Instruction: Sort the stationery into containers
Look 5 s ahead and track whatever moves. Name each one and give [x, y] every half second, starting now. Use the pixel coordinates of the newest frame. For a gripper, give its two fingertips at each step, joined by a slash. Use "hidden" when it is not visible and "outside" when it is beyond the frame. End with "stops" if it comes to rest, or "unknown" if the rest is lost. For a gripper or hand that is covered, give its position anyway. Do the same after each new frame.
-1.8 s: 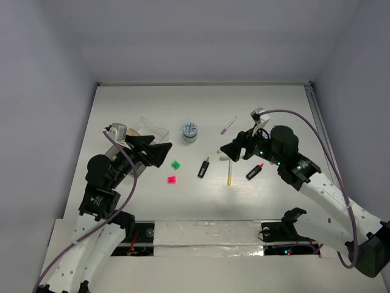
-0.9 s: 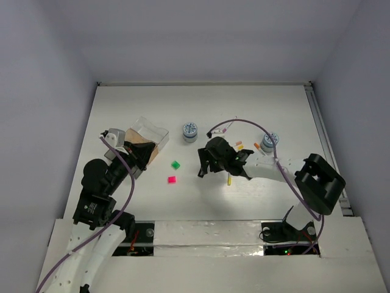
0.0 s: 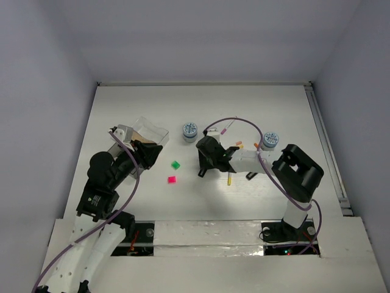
black highlighter with green tip: [204, 168] [205, 168] [202, 170] [202, 169] [203, 169] [203, 168] [203, 164] [197, 154] [194, 156] [191, 158] [191, 157]
robot's left gripper: [158, 143]/[161, 144] [158, 143]/[162, 145] [158, 143]/[163, 145] [158, 143]/[163, 145] [156, 143]/[161, 144] [156, 143]/[161, 144] [161, 151]/[175, 155] [181, 162]/[191, 164] [187, 161]/[193, 162] [190, 160]/[193, 160] [191, 161]/[193, 161]
robot's right gripper: [203, 161]/[212, 160] [202, 163]/[213, 162] [199, 166]/[208, 164] [198, 163]/[207, 161] [198, 163]/[209, 161] [199, 161]/[205, 161] [201, 157]/[207, 156] [195, 142]/[201, 142] [188, 147]/[193, 146] stops

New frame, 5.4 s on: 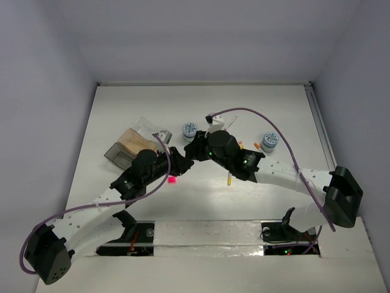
black highlighter with green tip: [190, 156] [175, 146] [159, 139] stops
robot's left gripper: [190, 161]/[192, 161] [174, 148]/[175, 148] [162, 148]/[163, 148] stops
robot's right gripper: [187, 145]/[192, 145] [194, 142]/[201, 141] [178, 159]/[186, 157] [176, 166]/[183, 164] [171, 166]/[175, 164] [169, 166]/[174, 164] [184, 162]/[192, 160] [179, 167]/[189, 164] [169, 168]/[177, 166] [164, 165]/[174, 162] [173, 164]/[182, 161]

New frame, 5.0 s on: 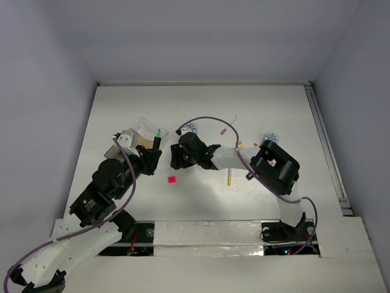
robot's right gripper: [172, 164]/[181, 161] [182, 164]/[192, 161] [178, 160]/[189, 157] [175, 156]/[187, 153] [178, 152]/[187, 149] [180, 150]/[188, 147] [179, 151]/[190, 147] [183, 152]/[191, 150] [183, 152]/[192, 150] [184, 151]/[190, 150] [197, 156]/[203, 154]

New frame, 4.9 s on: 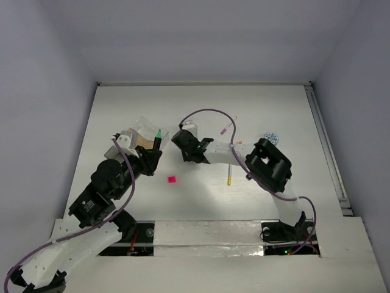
black highlighter with green tip: [157, 142] [178, 150] [192, 154] [194, 151] [195, 148] [195, 147] [197, 145] stops
robot's left gripper: [160, 149]/[161, 150] [181, 158]/[182, 158] [192, 157]/[193, 158] [194, 156]/[195, 157] [195, 154]/[196, 154] [196, 151]/[197, 151] [197, 148]/[198, 148] [199, 147]/[200, 147] [199, 147]/[200, 148] [197, 146]/[198, 146] [195, 144]/[196, 145]
robot's right gripper: [189, 153]/[194, 151] [204, 129]/[210, 129] [204, 130]/[209, 130] [200, 127]/[205, 128] [199, 128]/[204, 128] [197, 127]/[202, 128] [200, 127]/[204, 128] [200, 128]/[204, 129] [200, 129]/[203, 130] [197, 128]/[202, 129] [195, 128]/[200, 129]

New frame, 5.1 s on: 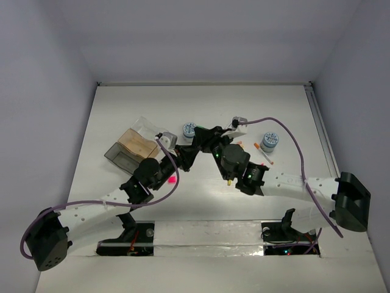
black highlighter with green tip: [195, 143] [197, 146] [196, 148] [195, 153] [195, 157] [189, 137] [183, 126] [188, 137] [191, 141] stops
green highlighter cap: [199, 130] [201, 134] [199, 136] [199, 143] [200, 148] [190, 127] [181, 115] hidden hidden hidden hidden
robot's left gripper: [195, 145]/[196, 146] [198, 149]/[199, 150] [197, 149]/[198, 149] [193, 156]/[194, 157] [192, 161]/[193, 162] [193, 127]/[194, 127] [187, 128]/[188, 129] [193, 142]/[194, 143] [195, 146]/[196, 146] stops
robot's right gripper: [195, 130]/[201, 131] [199, 135]/[203, 135] [196, 136]/[200, 136] [192, 148]/[197, 148] [195, 156]/[199, 157] [190, 185]/[197, 184] [206, 176]/[219, 172] [197, 126]/[219, 117] [174, 130]/[192, 120] [177, 128]/[188, 122] [181, 126]/[186, 123]

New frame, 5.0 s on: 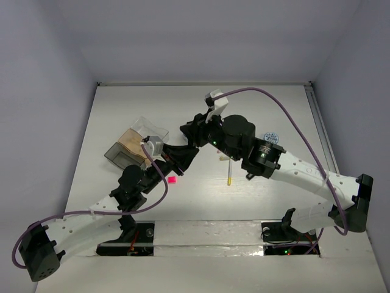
black highlighter with green tip: [191, 142] [193, 139] hidden hidden hidden hidden hidden hidden hidden [186, 136] [174, 125]
green highlighter cap: hidden hidden hidden hidden hidden hidden hidden hidden hidden [186, 126] [172, 116]
robot's left gripper: [195, 146]/[196, 147] [196, 140]/[197, 141] [197, 138]/[198, 139] [194, 145]/[195, 146] [187, 156]/[188, 157] [182, 164]/[183, 165] [185, 165]/[186, 166] [195, 159]/[196, 160] [195, 146]/[196, 147] [194, 144]/[195, 144] [160, 120]/[161, 120]
robot's right gripper: [181, 126]/[186, 123] [188, 121]/[194, 119] [190, 121]/[196, 120] [188, 131]/[194, 130] [183, 144]/[188, 144] [180, 153]/[185, 153] [181, 155]/[186, 156] [189, 148]/[196, 148] [186, 130]/[203, 130] [195, 114]/[213, 112] [216, 138]/[235, 137]

